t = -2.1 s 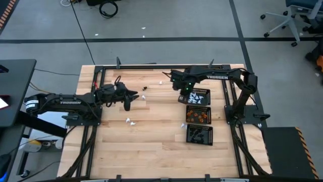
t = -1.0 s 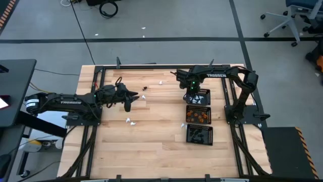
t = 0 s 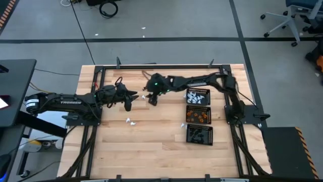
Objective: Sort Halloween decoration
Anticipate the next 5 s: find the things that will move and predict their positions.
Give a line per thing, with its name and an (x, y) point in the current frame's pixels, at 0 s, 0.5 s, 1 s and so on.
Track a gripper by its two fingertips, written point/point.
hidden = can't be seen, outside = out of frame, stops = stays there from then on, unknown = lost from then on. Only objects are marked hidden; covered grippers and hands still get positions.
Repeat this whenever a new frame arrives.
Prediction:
white ghost decoration: (143, 97) hidden hidden (143, 97) (143, 97) hidden hidden hidden hidden hidden (194, 95)
robot's right gripper: (147, 96)/(148, 91) (136, 96)/(138, 91) (138, 98)/(140, 93) (142, 101)/(144, 96) (143, 98)/(143, 96) (142, 98)/(142, 96) (149, 95)/(149, 93) (175, 95)/(175, 94) (192, 99)/(192, 98) (193, 100)/(195, 97) (180, 99)/(181, 96)

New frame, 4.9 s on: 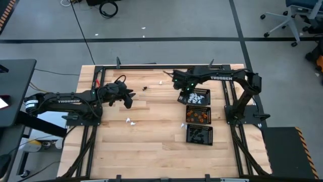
robot's left gripper: (134, 91)/(136, 94) (135, 115)/(135, 119) (134, 115)/(133, 122) (136, 119)/(135, 126) (137, 122)/(136, 128) (136, 124)/(136, 125) (138, 125)/(138, 125) (143, 122)/(143, 122) (140, 121)/(140, 121) (137, 118)/(137, 118) (139, 111)/(139, 111)
robot's right gripper: (183, 98)/(185, 95) (165, 99)/(166, 96) (163, 102)/(164, 99) (160, 101)/(161, 98) (160, 101)/(161, 98) (160, 102)/(161, 99) (160, 102)/(161, 99) (160, 104)/(161, 101) (157, 112)/(157, 108) (156, 100)/(158, 96) (161, 87)/(162, 81)

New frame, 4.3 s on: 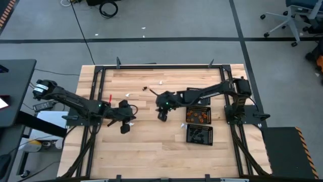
robot's left gripper: (136, 118)/(136, 118) (138, 115)/(138, 115) (139, 109)/(139, 109) stops
robot's right gripper: (156, 110)/(157, 106) (161, 92)/(164, 86) (157, 81)/(159, 76) (159, 85)/(161, 80) (160, 87)/(161, 82) (161, 84)/(161, 83) (160, 83)/(160, 82) (172, 88)/(172, 87) (182, 92)/(182, 91) (188, 94)/(189, 93) (196, 99)/(197, 97)

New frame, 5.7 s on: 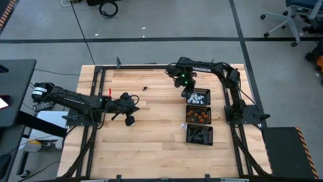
black spider decoration: (145, 88) (145, 88) (145, 88) hidden hidden hidden hidden hidden hidden (172, 119) hidden
robot's left gripper: (139, 109)/(139, 109) (139, 106)/(139, 107) (145, 113)/(145, 116) (138, 113)/(138, 114) (133, 112)/(133, 113) (133, 112)/(133, 113) (132, 112)/(133, 114) (132, 110)/(132, 111) stops
robot's right gripper: (192, 95)/(193, 92) (161, 94)/(163, 91) (146, 89)/(148, 84) (137, 87)/(140, 82) (142, 91)/(145, 86) (144, 91)/(146, 88) (146, 91)/(147, 90) (152, 97)/(152, 96) (169, 112)/(169, 112) (180, 122)/(180, 121) (202, 131)/(202, 129)

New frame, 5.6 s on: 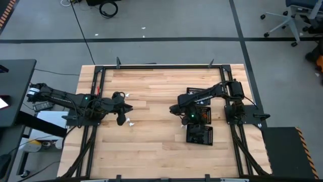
robot's left gripper: (133, 107)/(133, 109) (130, 114)/(131, 117) (131, 121)/(132, 126) (129, 106)/(131, 109) (139, 89)/(143, 92) (150, 86)/(153, 89) (139, 87)/(141, 89) (132, 87)/(136, 90) (126, 88)/(132, 91) (126, 92)/(132, 95) (127, 95)/(131, 97)
robot's right gripper: (203, 134)/(204, 130) (185, 126)/(185, 123) (152, 120)/(152, 116) (150, 108)/(150, 103) (162, 100)/(161, 94) (159, 105)/(158, 100) (158, 98)/(159, 93) (157, 98)/(157, 93) stops

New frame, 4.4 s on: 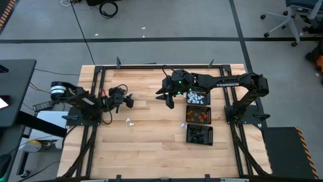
robot's left gripper: (127, 91)/(132, 94) (127, 95)/(132, 98) (128, 96)/(130, 96) (132, 97)/(132, 97) (137, 98)/(138, 98) (145, 98)/(145, 98) (161, 95)/(162, 95) (187, 94)/(188, 94) (193, 94)/(194, 95) (192, 92)/(193, 95) (178, 88)/(179, 92)
robot's right gripper: (156, 98)/(156, 94) (156, 99)/(156, 94) (156, 99)/(156, 94) (156, 99)/(156, 94) (157, 93)/(157, 88) (158, 91)/(158, 87) (167, 79)/(168, 74) (174, 73)/(176, 69) (175, 73)/(176, 69) (176, 75)/(177, 71) (177, 72)/(179, 68)

